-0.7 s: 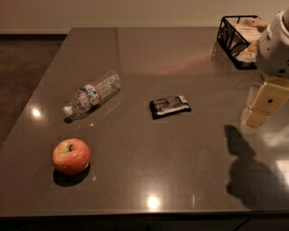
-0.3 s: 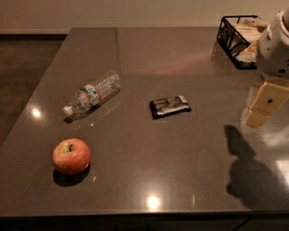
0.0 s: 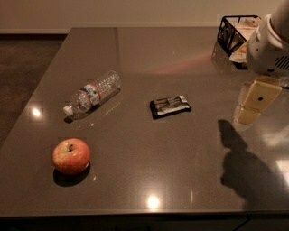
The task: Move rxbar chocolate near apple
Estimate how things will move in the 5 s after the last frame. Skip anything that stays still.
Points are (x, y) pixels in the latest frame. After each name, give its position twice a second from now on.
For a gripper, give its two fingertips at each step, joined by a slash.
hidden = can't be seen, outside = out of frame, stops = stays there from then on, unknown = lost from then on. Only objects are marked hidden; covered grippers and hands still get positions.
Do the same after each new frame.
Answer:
black chocolate rxbar: (170, 106) (170, 106) (170, 106) (170, 106) (170, 106) (170, 106) (170, 106) (167, 105) (156, 110) (142, 120) (136, 131)
robot gripper: (239, 128)/(231, 59) (220, 123)/(211, 61) (206, 122)/(196, 67) (194, 125)/(183, 74) (183, 127)/(171, 81) (181, 123)/(171, 89) (177, 116)/(172, 95) (175, 113)/(170, 94) (165, 119)/(160, 98) (153, 129)/(146, 105) (146, 141)/(140, 116)

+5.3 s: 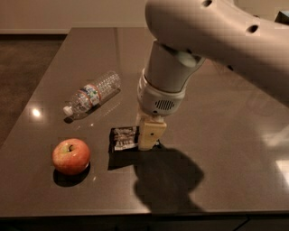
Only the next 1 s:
black chocolate rxbar: (134, 138) (131, 146) (128, 155)
robot gripper: (144, 148)/(138, 124) (140, 157)/(136, 133) (137, 165)/(134, 141)

